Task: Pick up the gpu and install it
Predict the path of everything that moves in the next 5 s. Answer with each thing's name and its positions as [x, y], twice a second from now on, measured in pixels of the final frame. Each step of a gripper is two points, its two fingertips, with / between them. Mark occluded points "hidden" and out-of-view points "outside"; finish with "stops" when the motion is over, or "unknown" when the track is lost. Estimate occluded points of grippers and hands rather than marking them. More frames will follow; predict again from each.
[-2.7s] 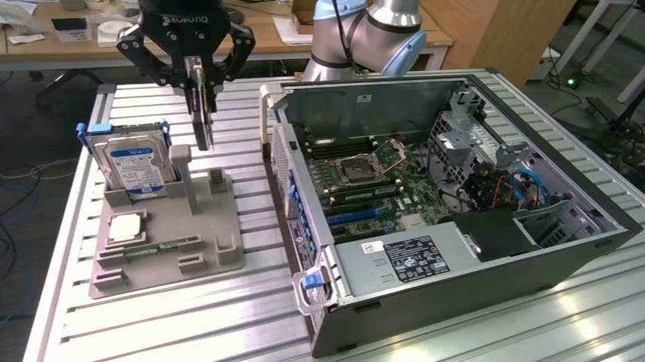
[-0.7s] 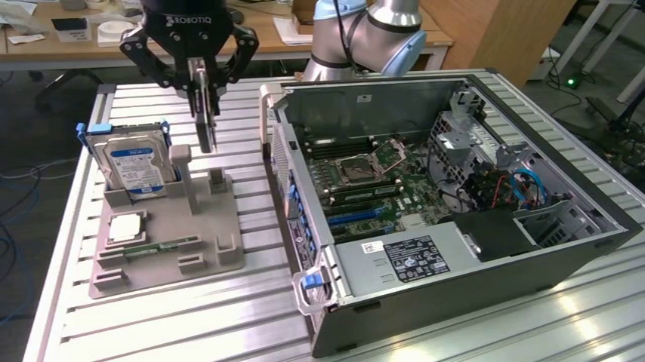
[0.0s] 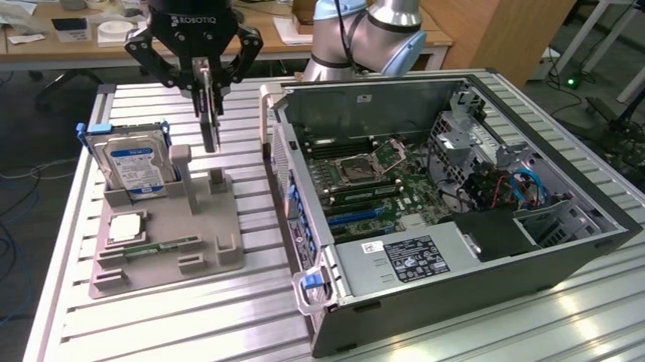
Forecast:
graphics card: [207, 107] [208, 107] [210, 106] [211, 106] [213, 106] [215, 106] [218, 106] [220, 105] [223, 105] [226, 105] [230, 104]
gripper: [217, 112]/[201, 113] [219, 112]/[203, 113] [220, 112]/[204, 113] [221, 112]/[205, 113] [223, 112]/[207, 113] [225, 112]/[209, 113] [227, 112]/[211, 113] [230, 111]/[214, 113] [232, 111]/[216, 112] [235, 111]/[219, 112] [238, 111]/[222, 112]

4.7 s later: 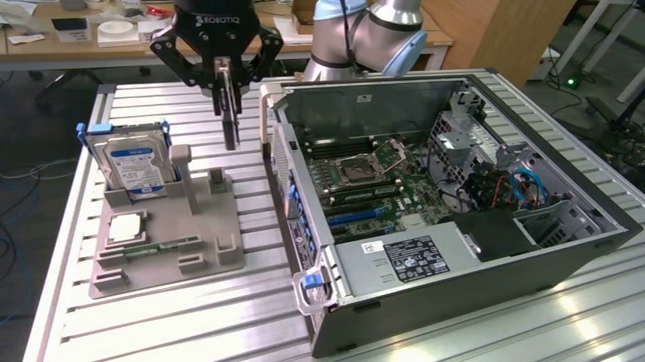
graphics card: [228, 105] [232, 104] [236, 104] [241, 104] [245, 104] [249, 103] [253, 103] [257, 103] [262, 103] [266, 103] [270, 103]
gripper: [236, 111]/[220, 112] [240, 111]/[224, 112] [245, 110]/[230, 111] [249, 110]/[234, 111] [252, 110]/[237, 111] [255, 110]/[240, 111] [259, 109]/[244, 111] [262, 109]/[247, 110] [267, 109]/[252, 110] [271, 109]/[256, 110] [274, 109]/[259, 110]

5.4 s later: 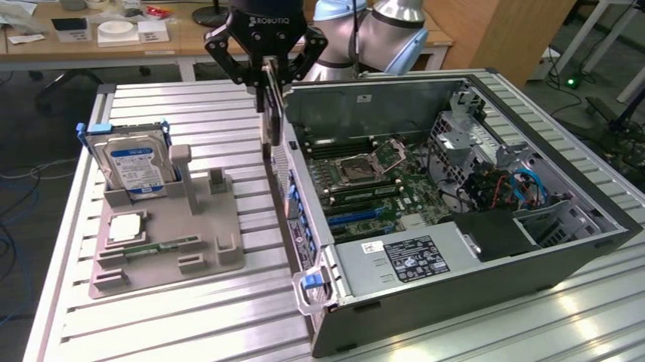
graphics card: [272, 103] [276, 102] [280, 102] [283, 102] [287, 102] [291, 102] [295, 102] [298, 102] [302, 101] stops
gripper: [276, 108]/[261, 109] [278, 108]/[264, 109] [282, 108]/[267, 109] [285, 108]/[271, 109] [288, 107]/[274, 109] [292, 107]/[277, 108] [295, 107]/[281, 108] [298, 107]/[284, 108] [301, 106]/[288, 108] stops

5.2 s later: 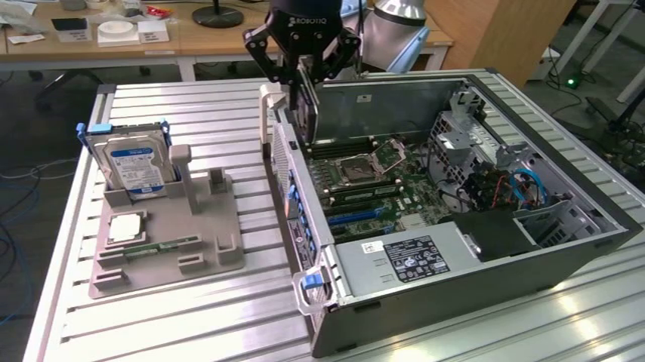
graphics card: [307, 101] [310, 101] [312, 101] [314, 101] [316, 101] [319, 101] [322, 101] [324, 100] [327, 100] [329, 100] [332, 100]
gripper: [306, 106]/[292, 107] [308, 106]/[294, 107] [310, 106]/[296, 107] [312, 106]/[298, 107] [314, 106]/[301, 107] [317, 105]/[303, 106] [319, 105]/[306, 106] [322, 105]/[308, 106] [324, 105]/[311, 106] stops

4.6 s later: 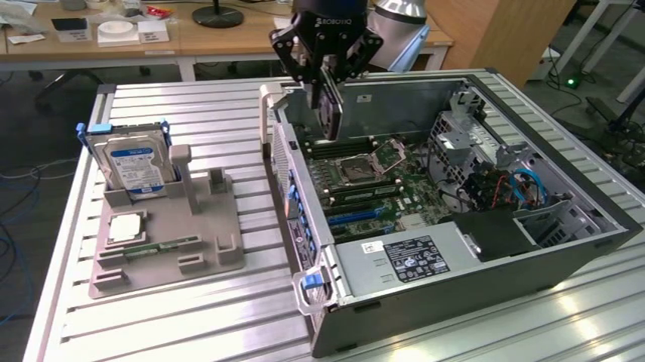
graphics card: [330, 100] [332, 100] [336, 100] [339, 100] [342, 99] [347, 99] [352, 99] [357, 99] [361, 98] [365, 98] [368, 98]
gripper: [326, 105]/[313, 106] [329, 105]/[316, 106] [332, 104]/[319, 105] [335, 104]/[322, 105] [338, 104]/[325, 105] [343, 104]/[330, 105] [347, 103]/[335, 104] [352, 103]/[339, 104] [355, 103]/[343, 104] [358, 102]/[346, 103] [361, 102]/[349, 103]

